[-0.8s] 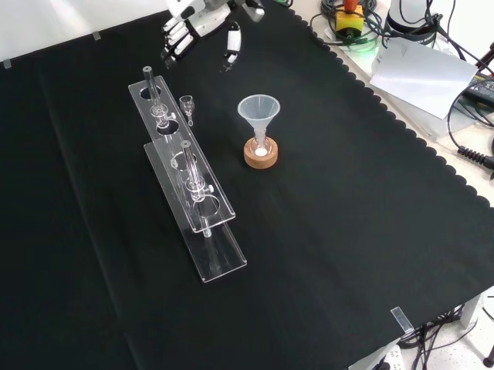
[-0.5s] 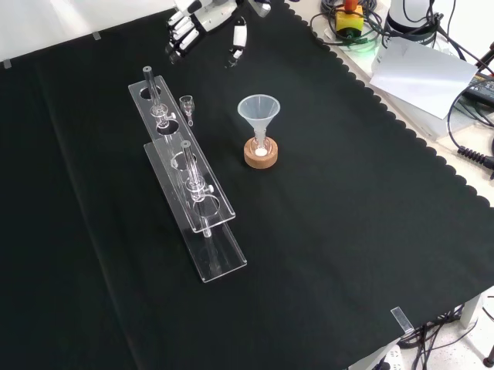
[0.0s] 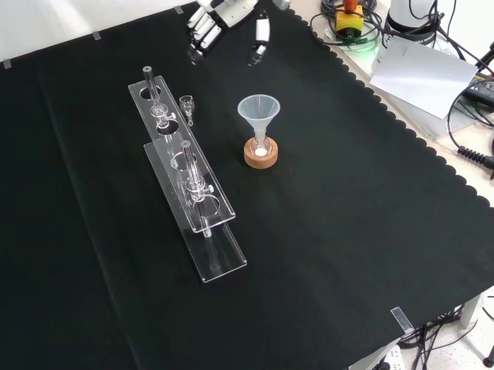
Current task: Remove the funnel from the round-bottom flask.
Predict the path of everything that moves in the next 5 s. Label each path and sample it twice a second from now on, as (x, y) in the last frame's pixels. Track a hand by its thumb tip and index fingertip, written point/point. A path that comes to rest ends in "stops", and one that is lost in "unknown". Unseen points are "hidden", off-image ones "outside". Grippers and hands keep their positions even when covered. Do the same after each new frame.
white five-fingered robot hand: (252, 63)/(195, 62) (282, 73)/(225, 79) (300, 84)/(242, 96) (300, 97)/(240, 111) (299, 104)/(240, 118) (295, 98)/(235, 108) (298, 100)/(239, 111) (303, 104)/(246, 118) (305, 107)/(249, 121) (302, 106)/(244, 120) (296, 107)/(238, 120)

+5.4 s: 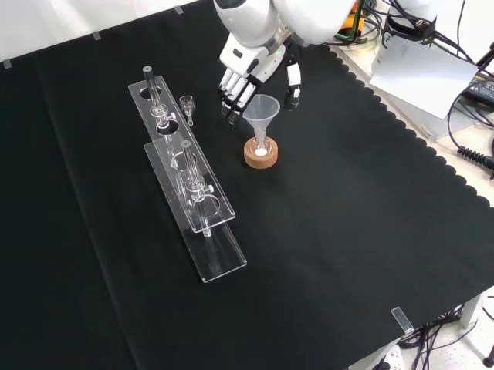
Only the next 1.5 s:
white five-fingered robot hand: (290, 108)/(232, 122) (293, 112)/(235, 126) (291, 111)/(240, 123) (290, 110)/(243, 120)

